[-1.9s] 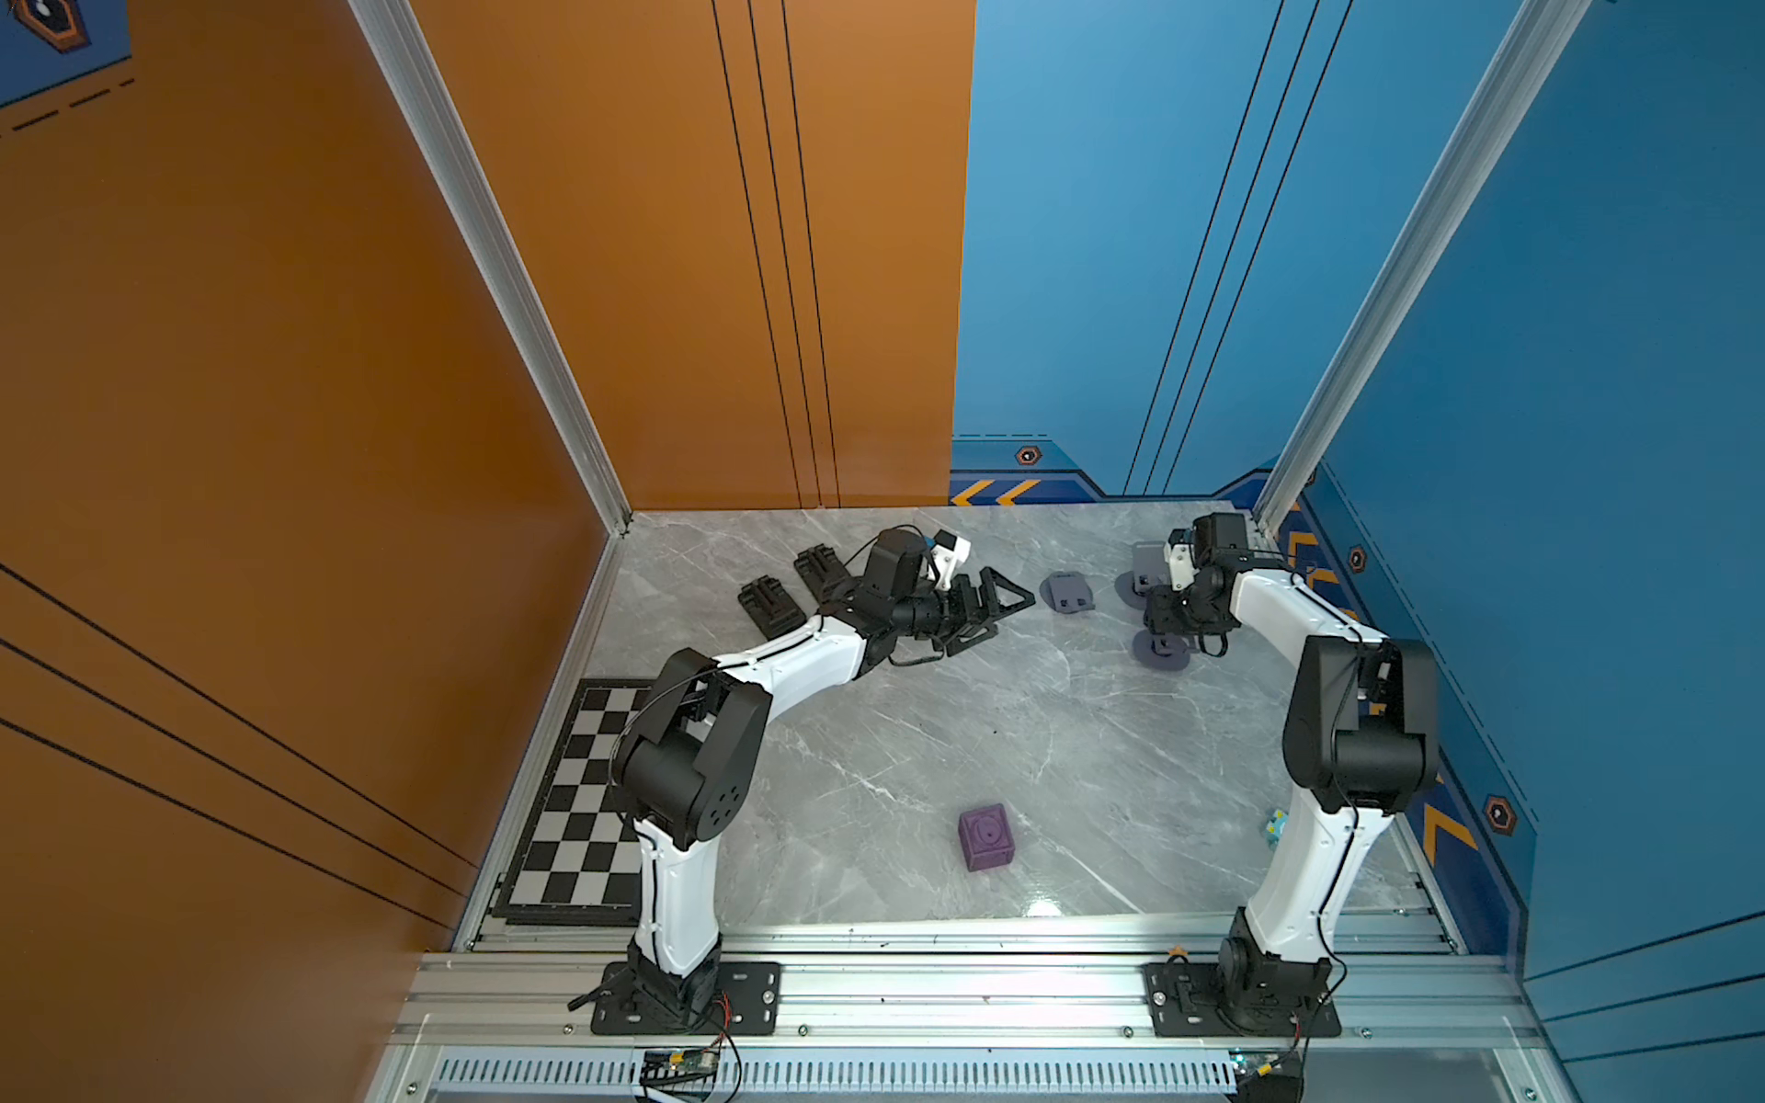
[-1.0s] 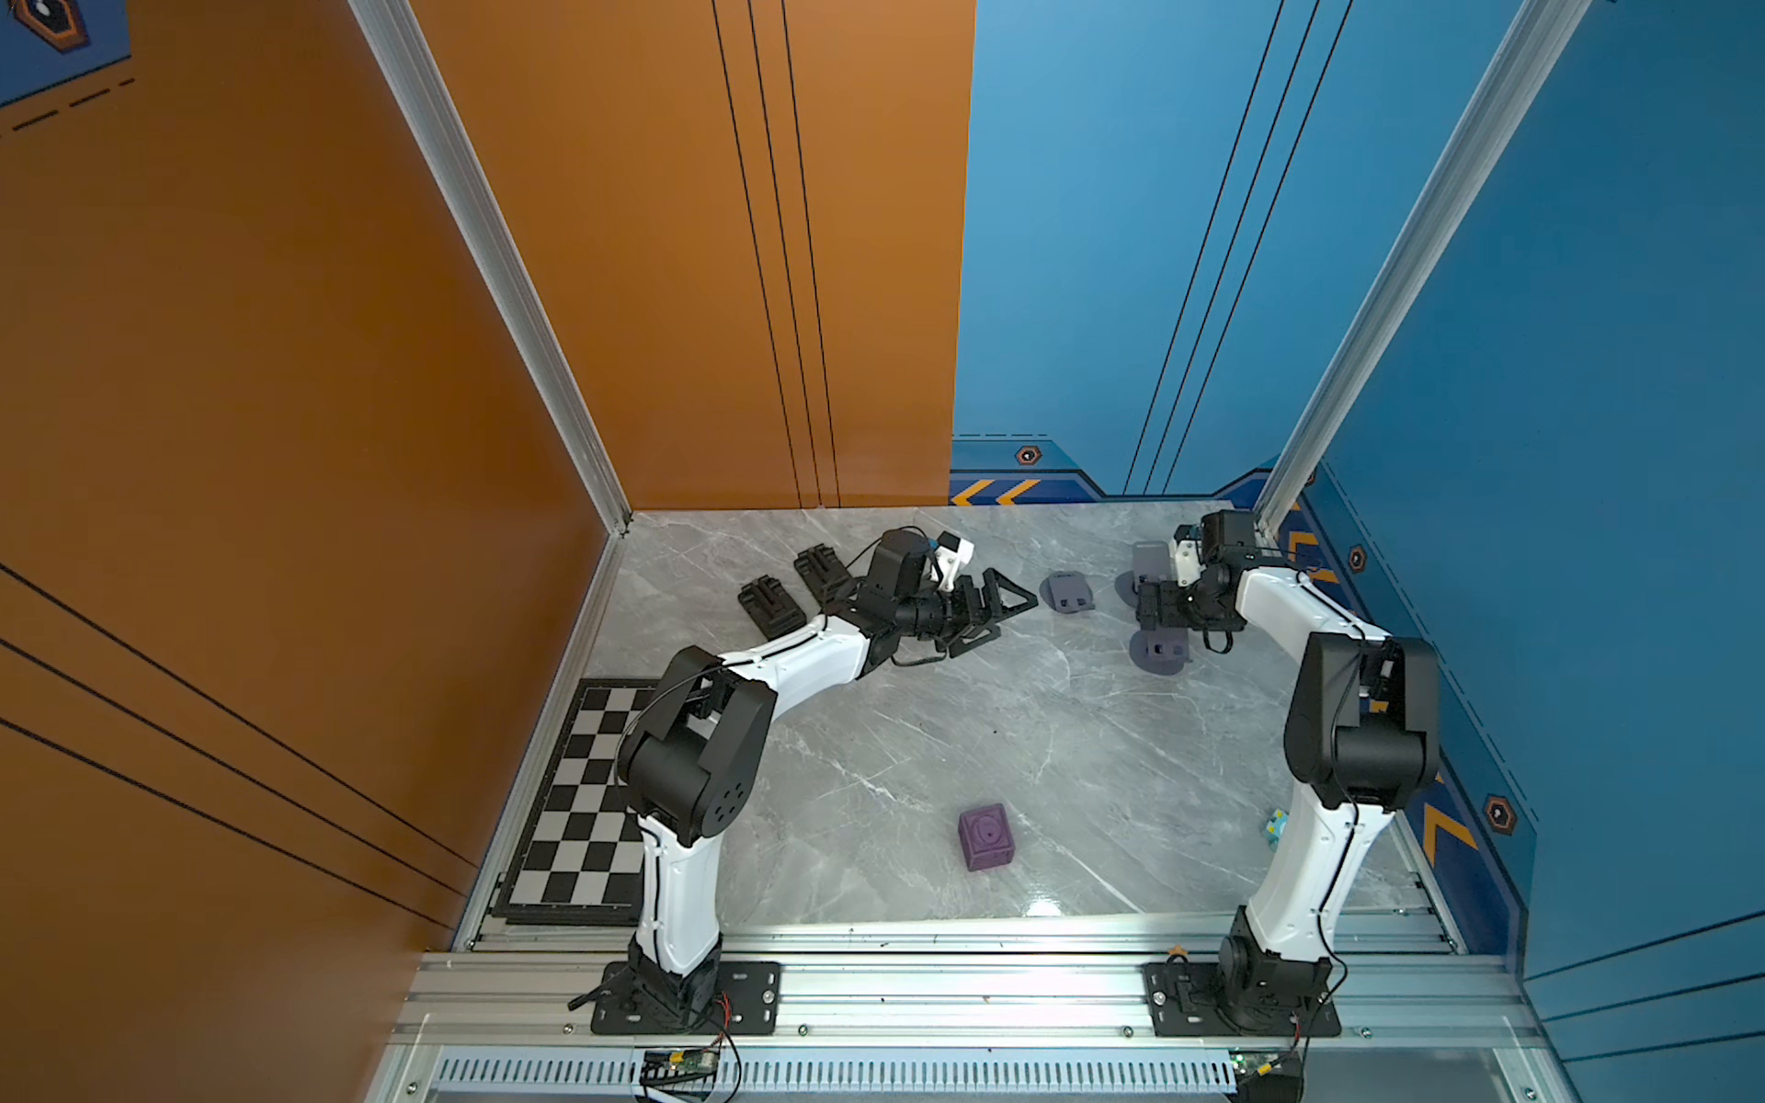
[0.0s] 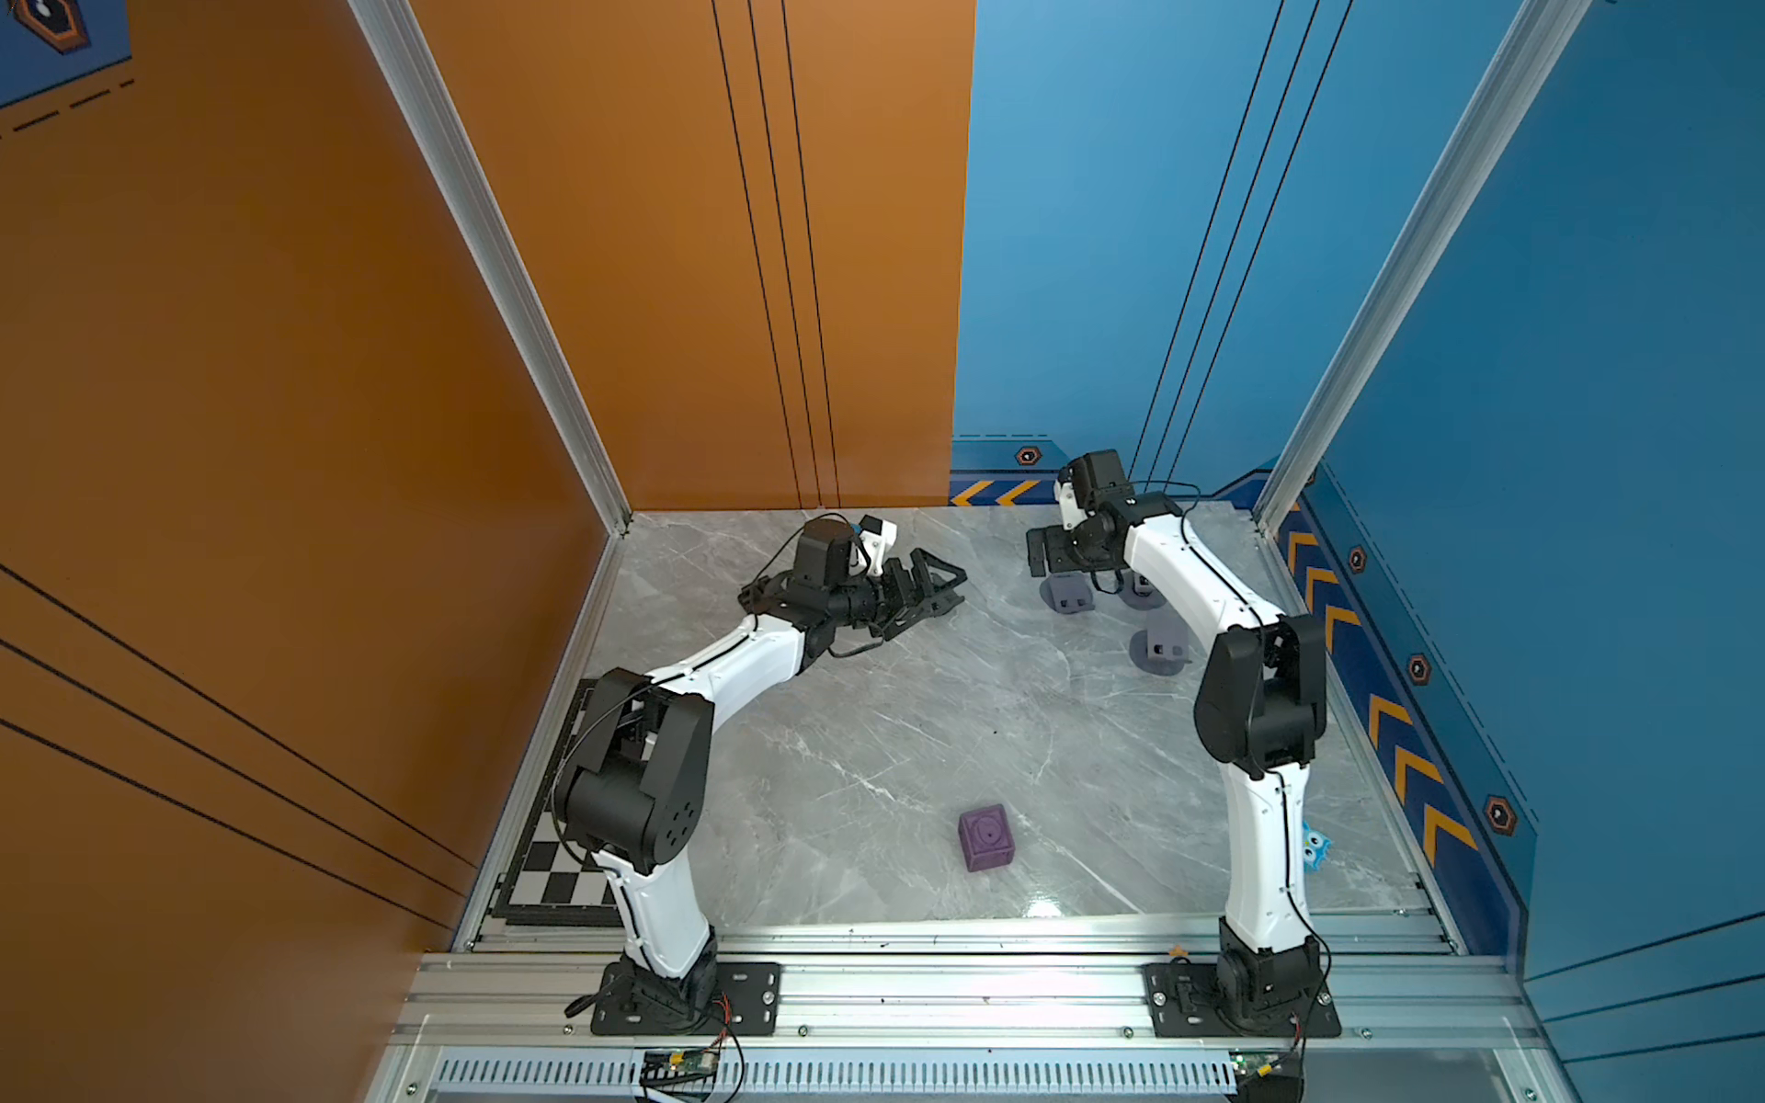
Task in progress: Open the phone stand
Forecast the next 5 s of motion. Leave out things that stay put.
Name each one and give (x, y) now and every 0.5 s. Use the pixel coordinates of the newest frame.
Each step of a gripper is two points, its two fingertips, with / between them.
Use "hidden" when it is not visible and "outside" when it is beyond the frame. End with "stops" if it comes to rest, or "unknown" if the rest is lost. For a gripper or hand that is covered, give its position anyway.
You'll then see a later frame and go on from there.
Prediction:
purple phone stand: (1067, 590) (1067, 590) (1067, 590) (1067, 590) (1067, 590) (1033, 592) (992, 600) (978, 607) stops
robot's left gripper: (933, 607)/(965, 575) (909, 623)/(952, 594) (913, 628)/(956, 599) (922, 626)/(965, 598) (923, 627)/(966, 599) (909, 620)/(951, 592) (920, 606)/(943, 589) (931, 612)/(947, 599) (947, 610)/(952, 607) (952, 605)/(953, 604) (945, 620)/(946, 620)
robot's right gripper: (1032, 560)/(1091, 555) (1027, 581)/(1085, 576) (1037, 598)/(1094, 595) (1052, 599)/(1088, 598) (1051, 600)/(1085, 599) (1020, 596)/(1056, 597) (977, 616)/(1014, 616) (959, 618)/(995, 616) stops

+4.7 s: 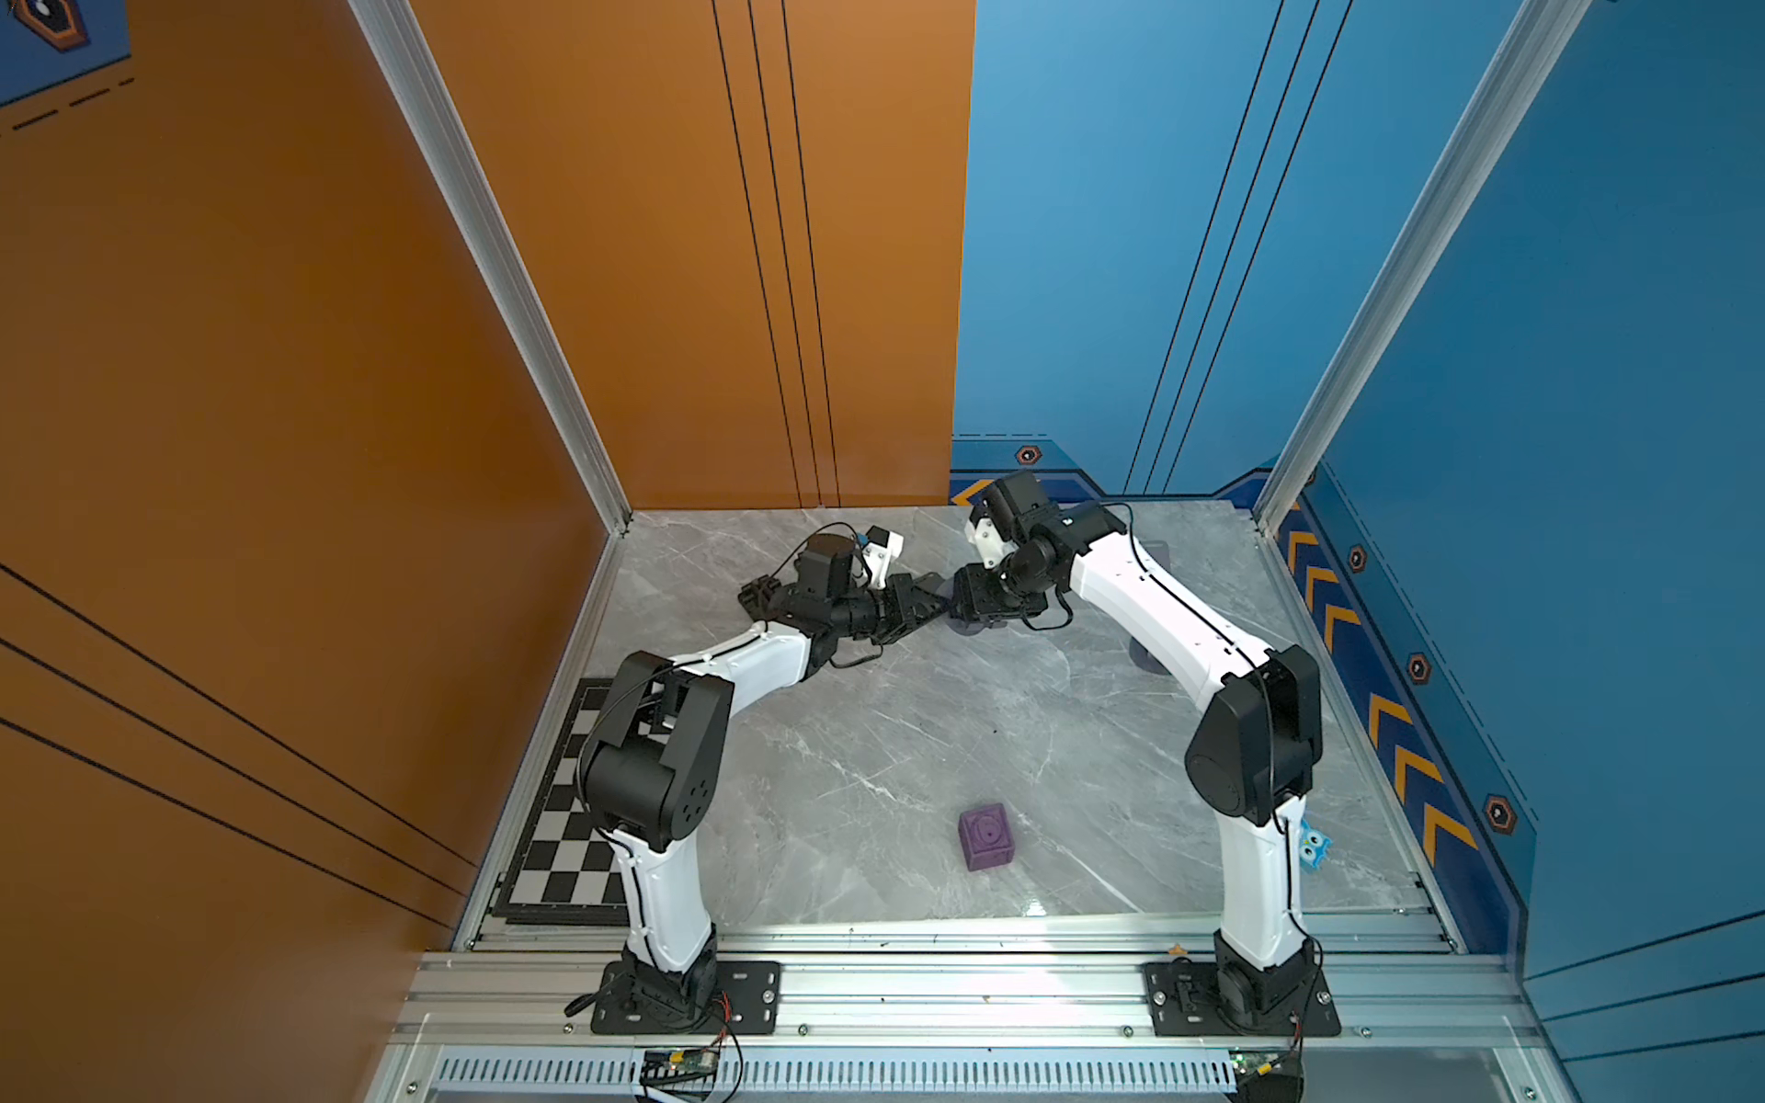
robot's left gripper: (949, 609)/(950, 608) (945, 620)/(946, 620) (943, 624)/(944, 624) (936, 615)/(937, 615) (934, 607)/(935, 606) (935, 599)/(935, 599) (936, 605)/(937, 604) (932, 609)/(933, 609) (928, 602)/(928, 602) stops
robot's right gripper: (952, 613)/(988, 611) (954, 621)/(991, 617) (953, 623)/(990, 620) (944, 619)/(980, 616) (927, 605)/(974, 605) (925, 595)/(966, 596) (930, 590)/(964, 589) (930, 593)/(966, 586) (923, 585)/(960, 572) (915, 581)/(953, 565) (912, 573)/(950, 555)

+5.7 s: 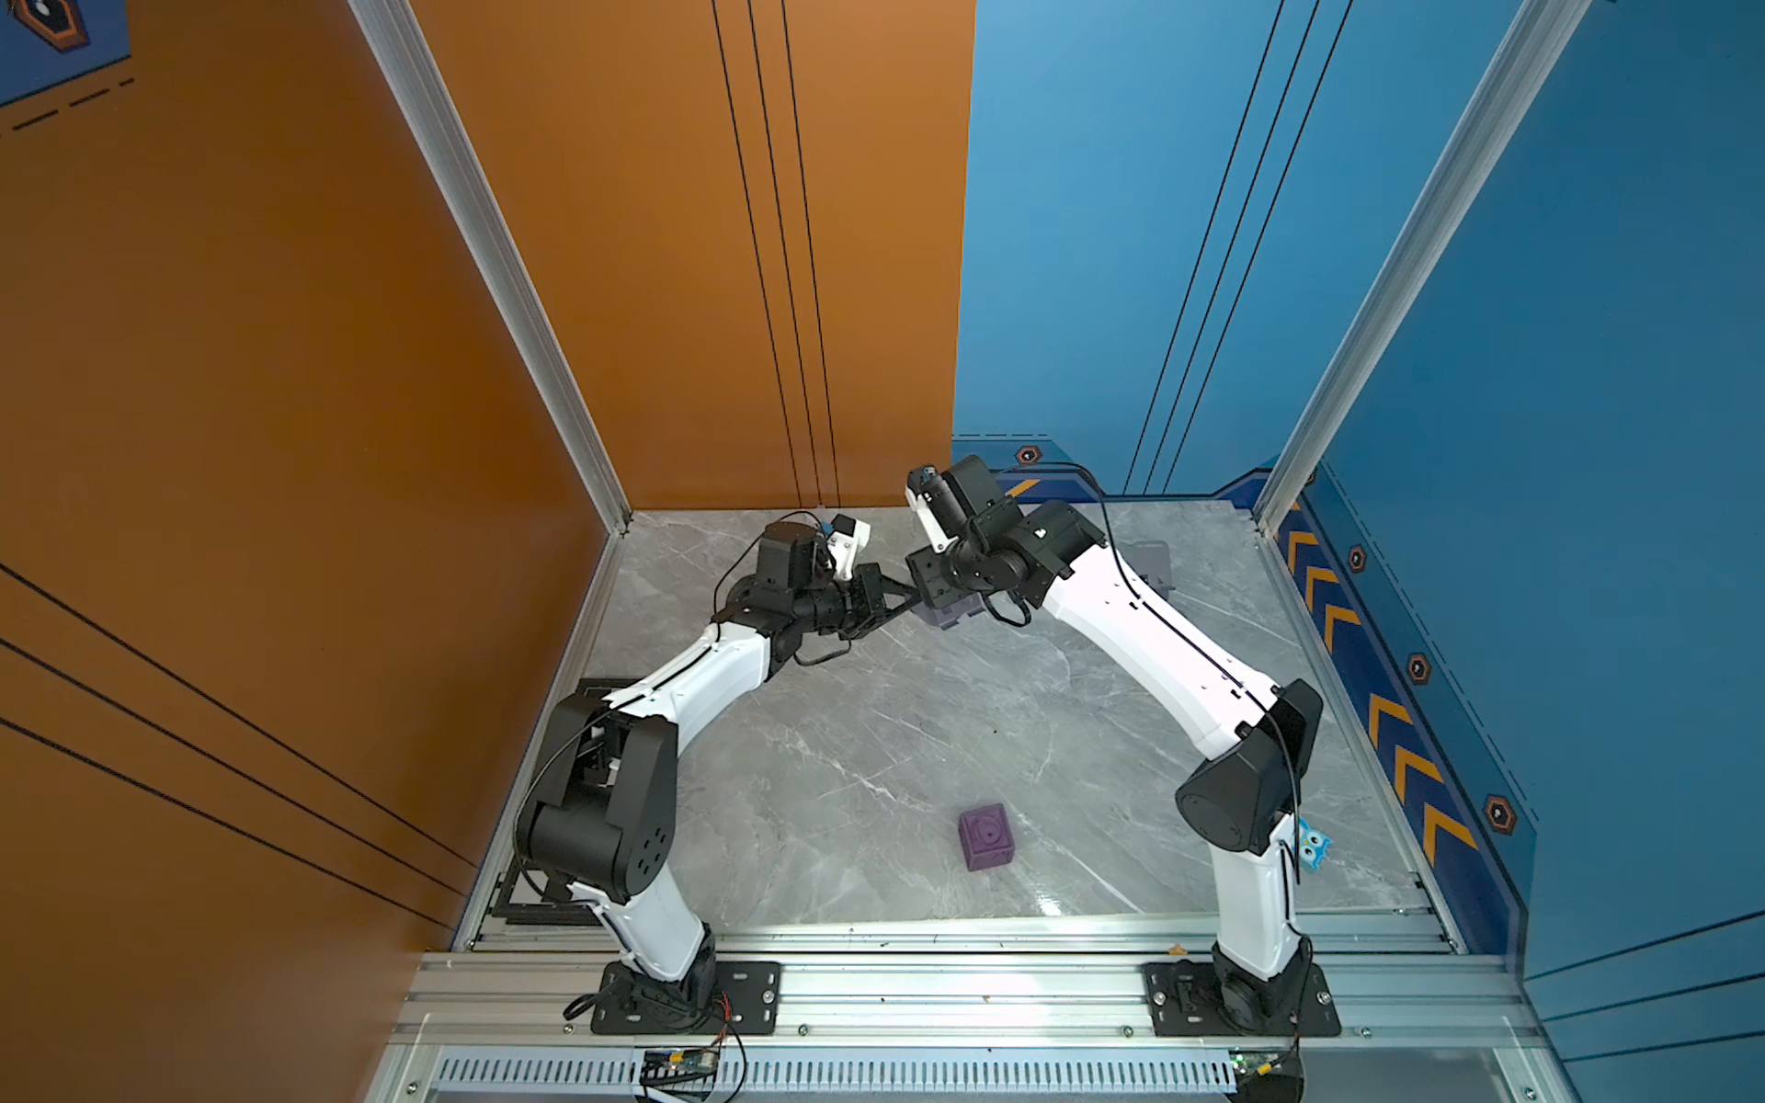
purple phone stand: (943, 598) (946, 599) (951, 594) (963, 590) (1001, 578) (1041, 580) (1076, 579) stops
robot's left gripper: (914, 598)/(916, 598) (915, 602)/(916, 601) (925, 592)/(926, 591) (908, 600)/(930, 590) (889, 600)/(934, 580) (896, 609)/(942, 589) (914, 623)/(960, 602) (928, 620)/(974, 599) (928, 620)/(974, 599) (922, 617)/(968, 595) (866, 611)/(911, 587)
robot's right gripper: (916, 579)/(955, 560) (917, 584)/(956, 564) (930, 570)/(968, 557) (935, 561)/(973, 550) (978, 543)/(1017, 536) (1037, 545)/(1073, 545) (1061, 549)/(1096, 553) (1073, 554)/(1107, 558) (1062, 554)/(1114, 561) (1054, 536)/(1111, 542) (994, 516)/(1054, 514)

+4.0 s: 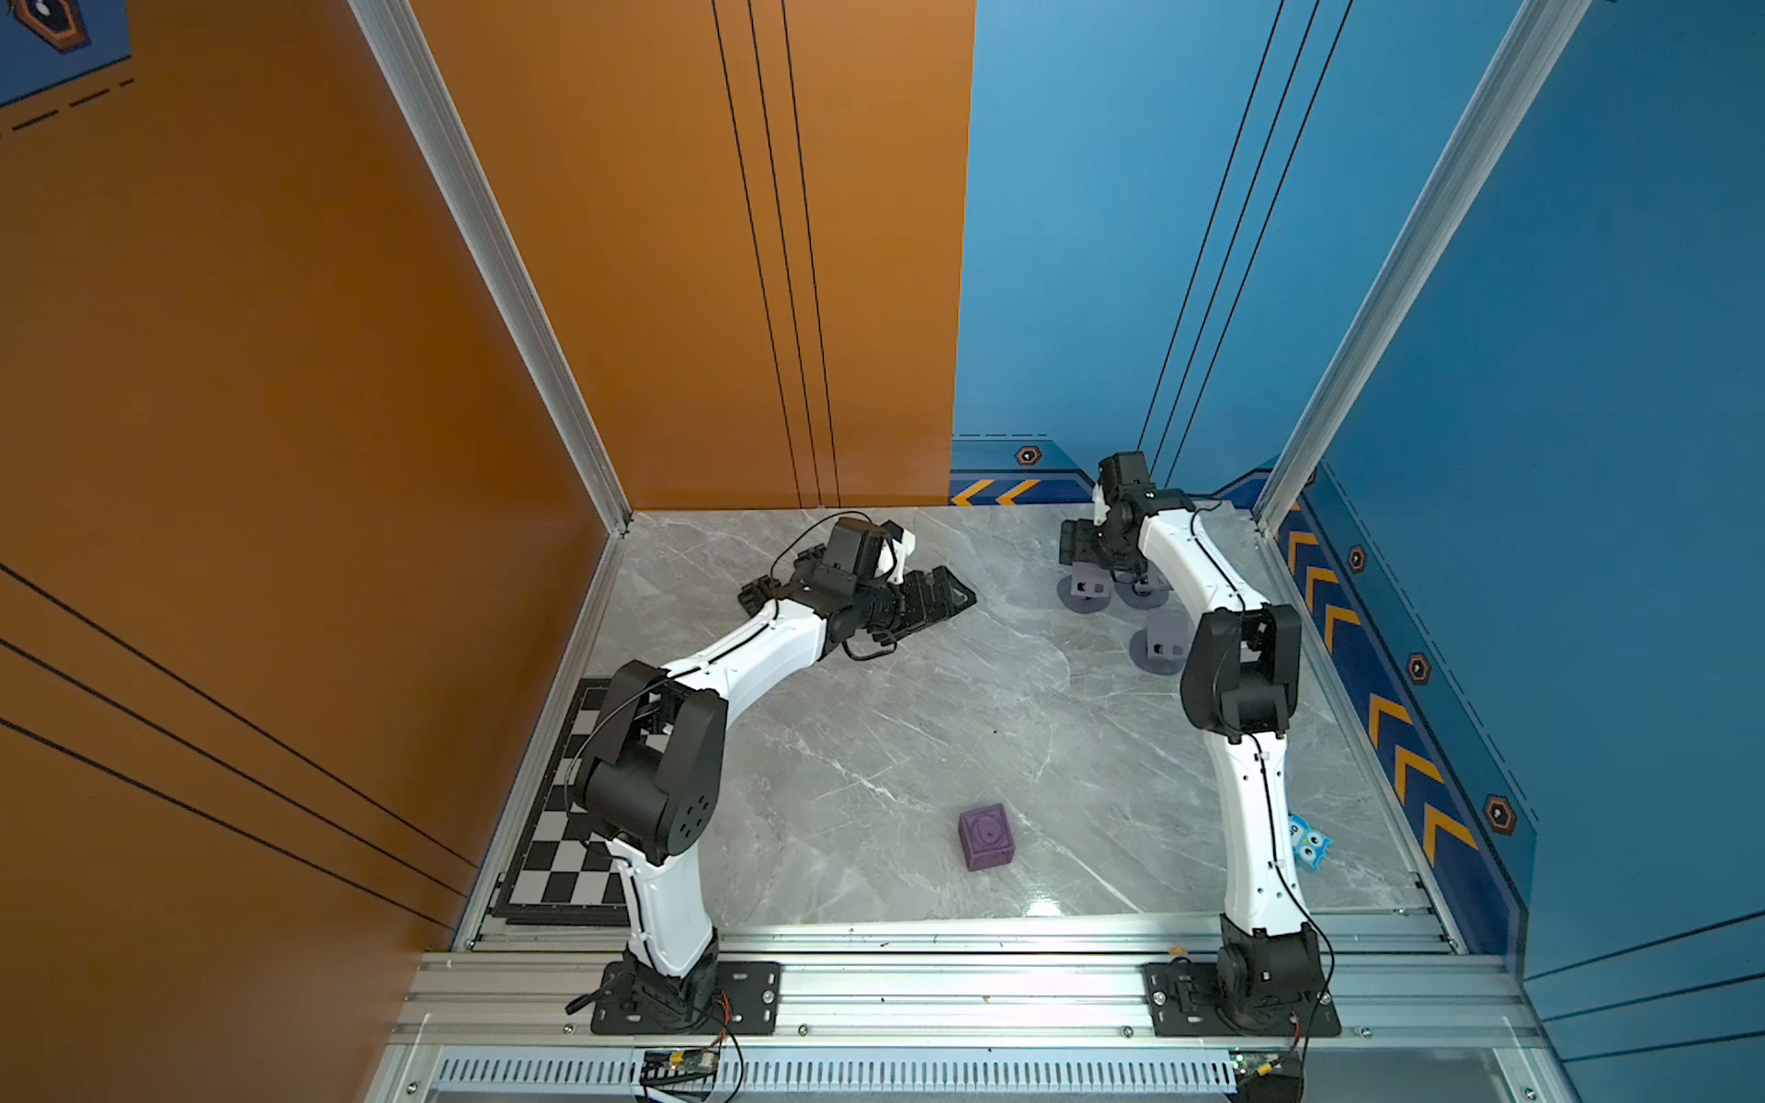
dark grey phone stand: (932, 596) (932, 596) (932, 596) (932, 596) (932, 596) (932, 596) (933, 598) (943, 631) (947, 656) stops
robot's left gripper: (928, 620)/(974, 599) (922, 617)/(968, 595) (866, 611)/(911, 587) (827, 653)/(872, 626) (808, 678)/(854, 649) (806, 681)/(852, 652) (804, 683)/(851, 653) (805, 685)/(851, 655) (823, 683)/(872, 658) stops
robot's right gripper: (1062, 554)/(1114, 561) (1054, 536)/(1111, 542) (994, 516)/(1054, 514) (926, 565)/(982, 552) (917, 619)/(968, 602) (917, 617)/(964, 600) (923, 618)/(956, 606) (938, 639)/(969, 628) (946, 685)/(979, 671) (935, 677)/(983, 656) (935, 689)/(976, 668)

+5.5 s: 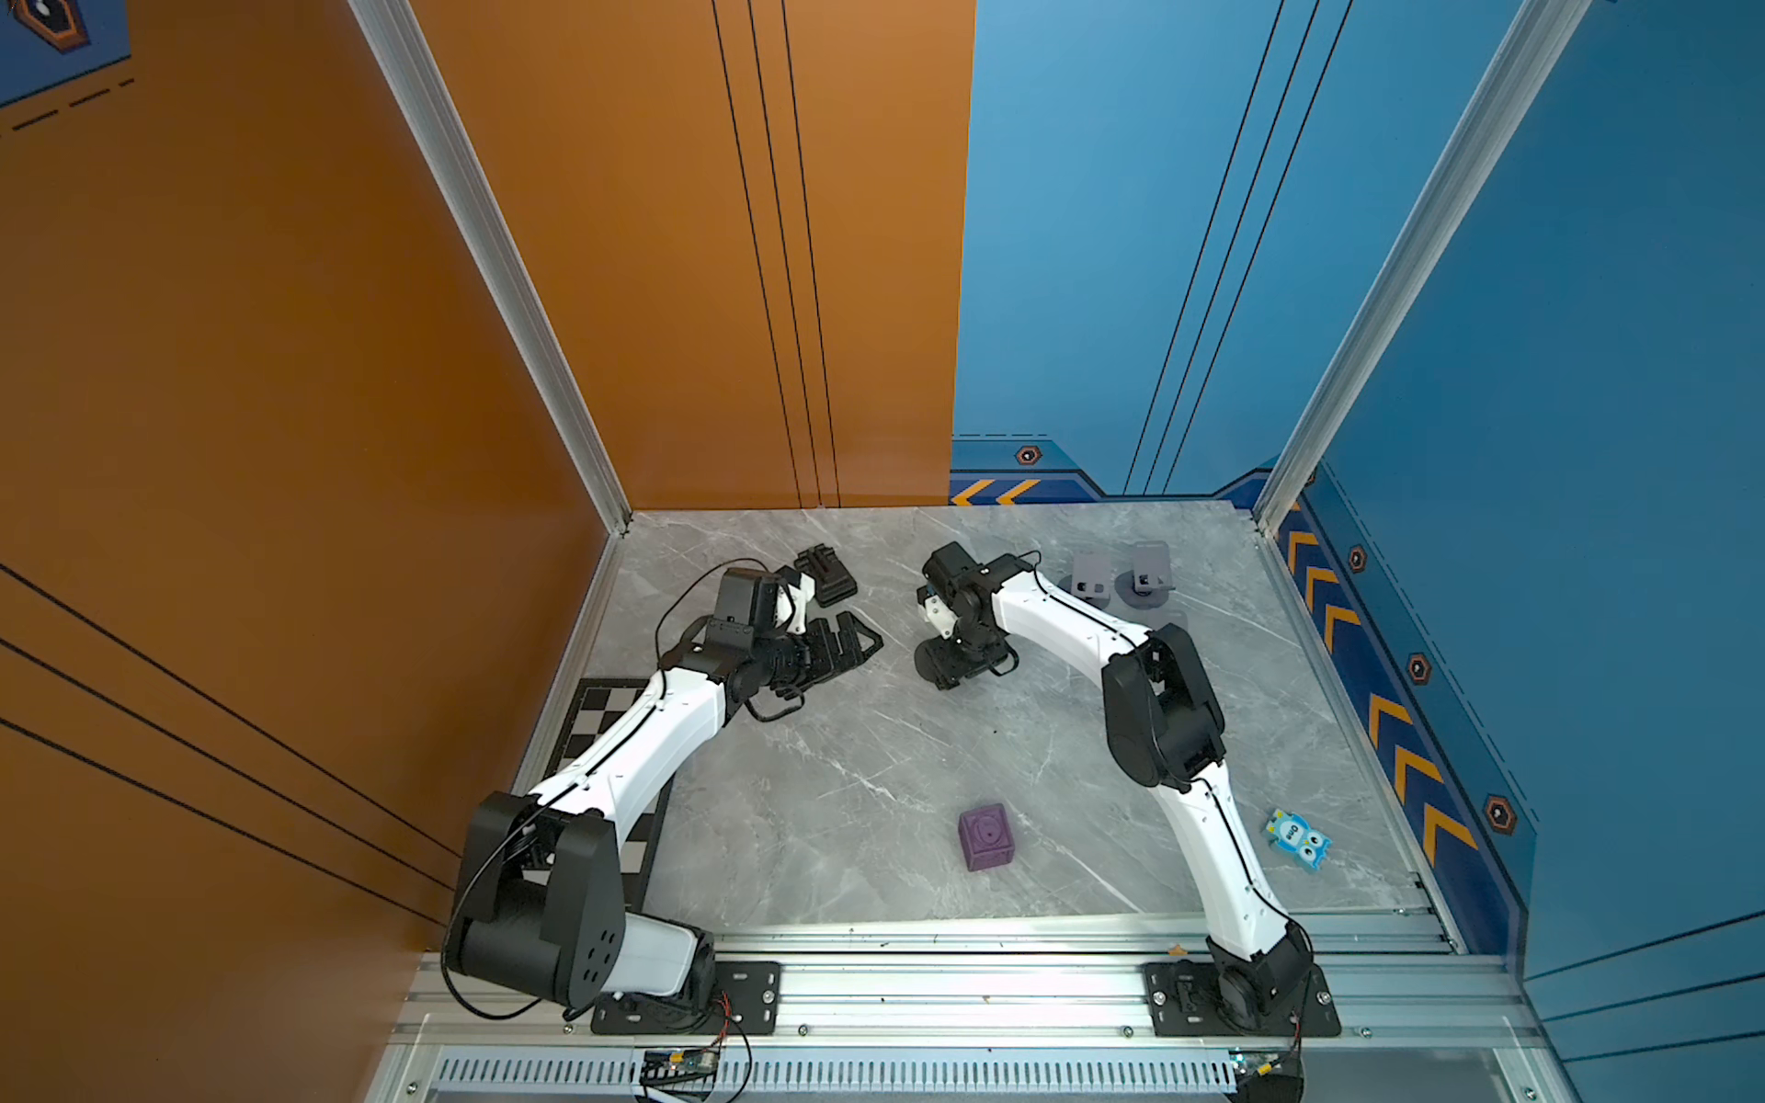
dark grey phone stand: (940, 656) (940, 617) (950, 588) (954, 582) (945, 582) (943, 583) (943, 584) (943, 587) (941, 589) (933, 597) (924, 609)
robot's left gripper: (832, 668)/(881, 643) (855, 647)/(897, 617) (893, 613)/(919, 592) (905, 604)/(928, 586) (919, 602)/(936, 588) (936, 586)/(937, 585) (937, 592)/(938, 591) (935, 603)/(935, 602) (934, 605)/(935, 605) (924, 600)/(925, 600) (907, 616)/(908, 616)
robot's right gripper: (940, 685)/(970, 670) (938, 648)/(972, 638) (945, 614)/(981, 609) (950, 613)/(985, 611) (937, 612)/(971, 611) (932, 606)/(967, 606) (936, 611)/(971, 611) (943, 616)/(980, 613) (947, 613)/(984, 609) (937, 611)/(973, 606) (909, 586)/(969, 576)

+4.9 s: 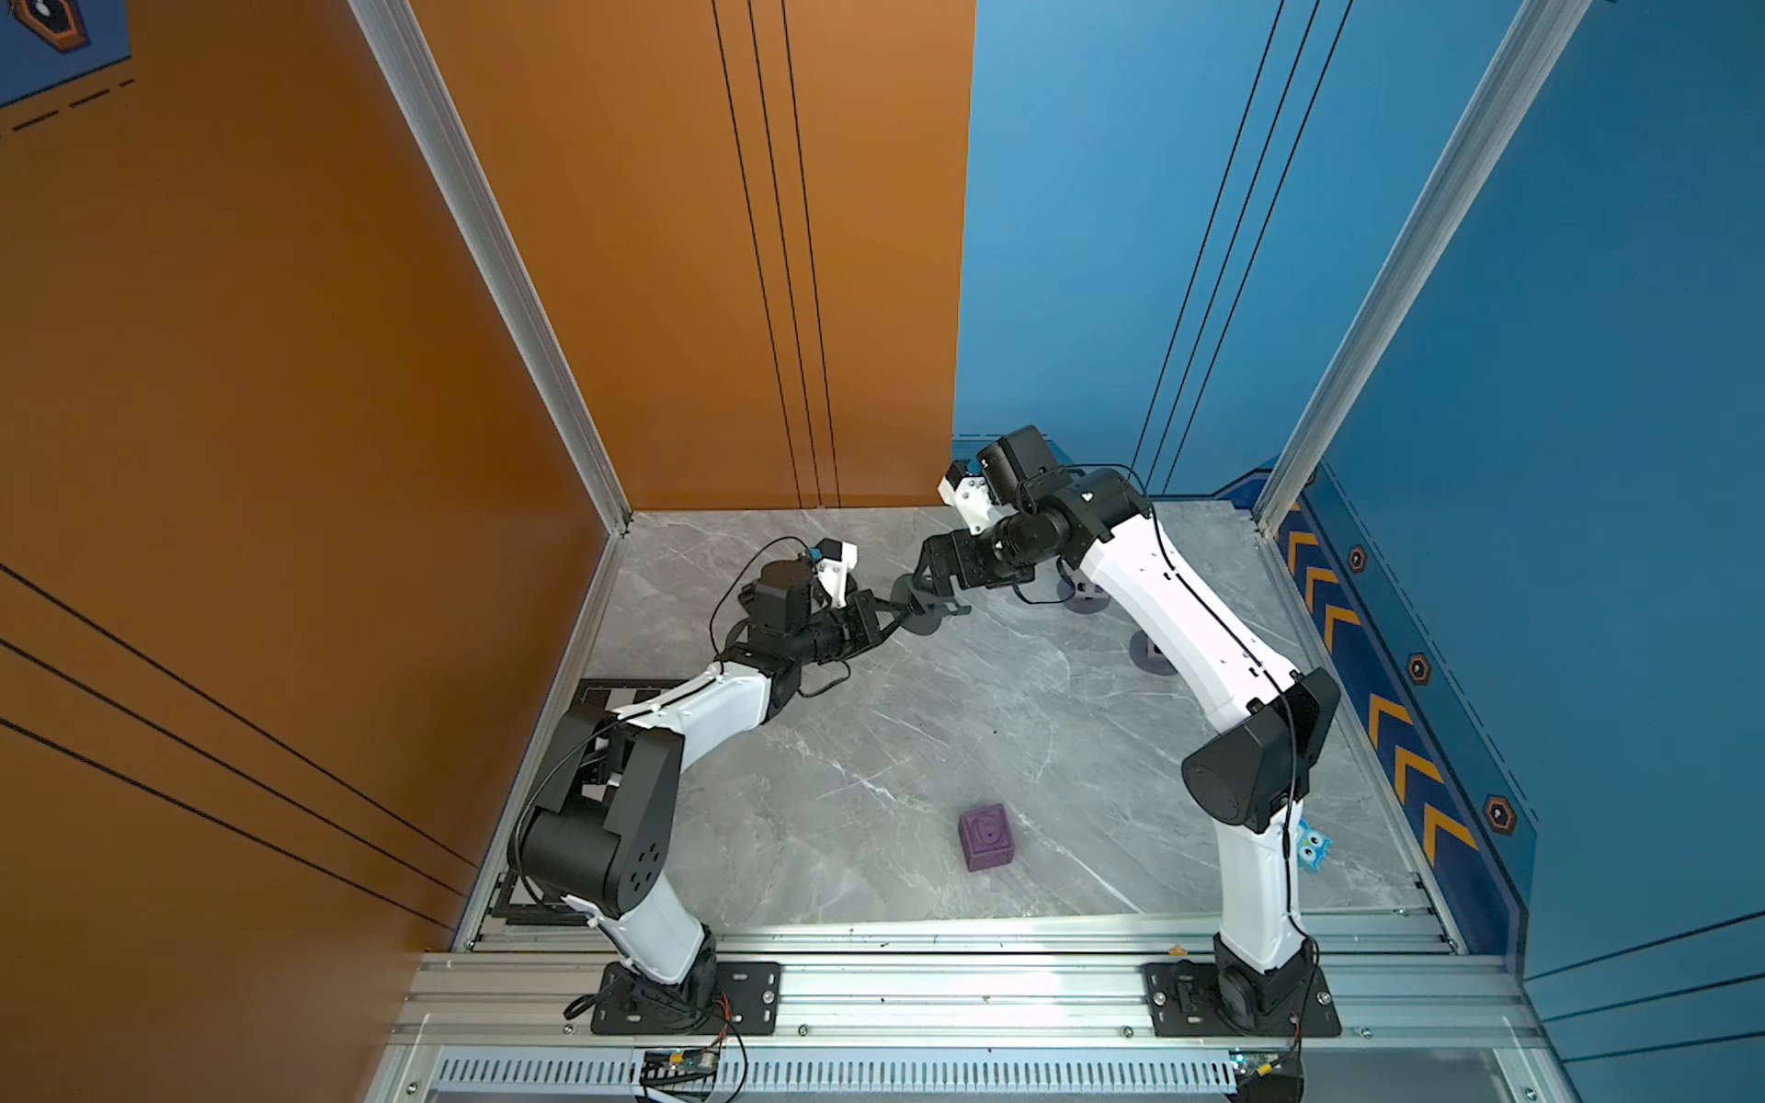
robot's right gripper: (915, 584)/(970, 576) (900, 599)/(958, 589) (900, 603)/(948, 595) (899, 617)/(938, 613) (906, 612)/(940, 609) (916, 596)/(953, 586) (909, 587)/(946, 575) (916, 590)/(954, 576) (925, 587)/(966, 573) stops

